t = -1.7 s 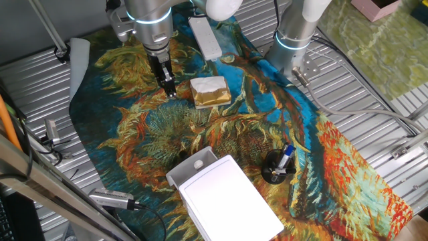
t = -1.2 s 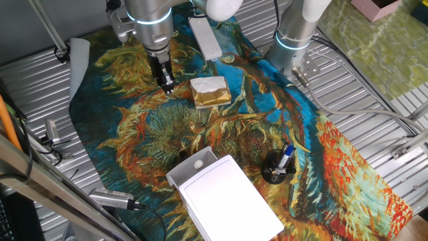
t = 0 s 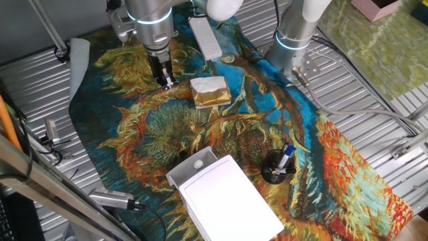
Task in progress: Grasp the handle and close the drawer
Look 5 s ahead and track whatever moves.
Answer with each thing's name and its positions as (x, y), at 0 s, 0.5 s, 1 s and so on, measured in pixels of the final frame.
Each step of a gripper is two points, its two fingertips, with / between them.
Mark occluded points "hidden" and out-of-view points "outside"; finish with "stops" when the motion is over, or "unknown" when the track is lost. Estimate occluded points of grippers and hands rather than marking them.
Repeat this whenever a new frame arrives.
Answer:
gripper: (166, 89)/(166, 89) (166, 89)/(166, 89) (166, 89)/(166, 89) (166, 89)/(166, 89) (166, 89)/(166, 89) (166, 89)/(166, 89) (166, 89)/(166, 89) (167, 89)/(167, 89) (165, 95)/(165, 95) (155, 103)/(155, 103) (145, 117)/(145, 117)

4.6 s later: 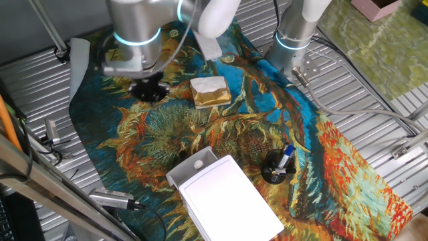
gripper: (152, 105)/(152, 105) (144, 120)/(144, 120) (148, 134)/(148, 134) (151, 136)/(151, 136) stops

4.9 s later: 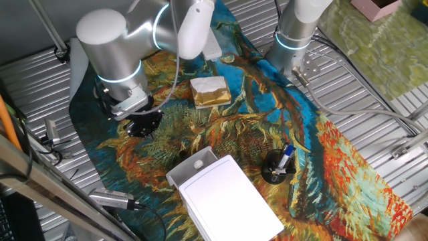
gripper: (152, 137)/(152, 137) (152, 139)/(152, 139) (154, 146)/(150, 149) (164, 143)/(151, 153) (170, 143)/(159, 151) (180, 144)/(170, 152) (184, 146)/(174, 153) (184, 149)/(175, 156) (186, 151)/(176, 158) stops

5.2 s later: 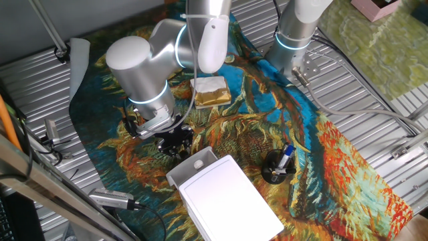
gray plastic drawer: (211, 190) (211, 190) (212, 191) (213, 192) (215, 195) (216, 195) (217, 197) (218, 199) (219, 200) stops
gripper: (187, 152)/(181, 156) (187, 153)/(181, 156) (188, 153)/(182, 156) (190, 155)/(184, 158) (192, 157)/(186, 160) (192, 158)/(186, 161) (193, 159)/(187, 162) (195, 160)/(189, 163) (196, 163)/(190, 166) stops

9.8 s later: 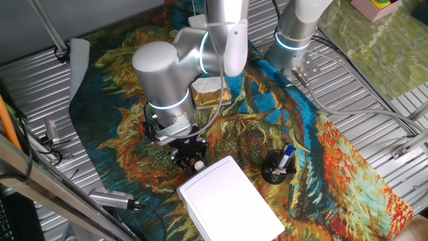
gripper: (198, 166)/(193, 169) (198, 166)/(193, 169) (197, 161)/(191, 165) (203, 158)/(185, 168) (204, 156)/(183, 168) (204, 156)/(183, 167) (205, 156)/(184, 168) (205, 159)/(184, 171) (205, 159)/(185, 171) stops

